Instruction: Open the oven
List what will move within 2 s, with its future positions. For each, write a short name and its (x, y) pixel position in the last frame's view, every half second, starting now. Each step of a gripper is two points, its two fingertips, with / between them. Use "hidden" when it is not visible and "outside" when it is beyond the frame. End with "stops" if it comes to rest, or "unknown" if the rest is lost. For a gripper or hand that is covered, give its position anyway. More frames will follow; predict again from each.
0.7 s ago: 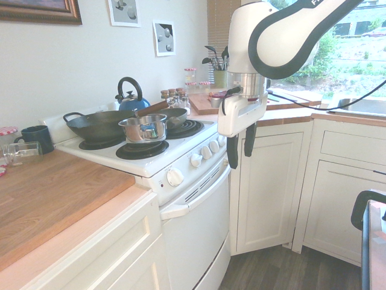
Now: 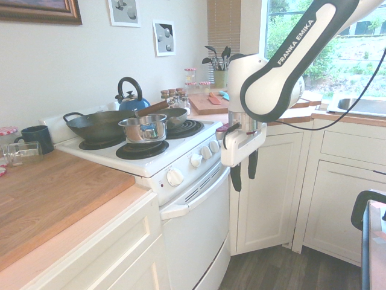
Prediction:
white oven door: (199, 227) (199, 227) (199, 227) (208, 234) (216, 239)
robot gripper: (238, 192)/(252, 179) (214, 192)/(228, 179) (200, 192)/(214, 182) (226, 205)/(238, 193) (247, 216)/(257, 202)

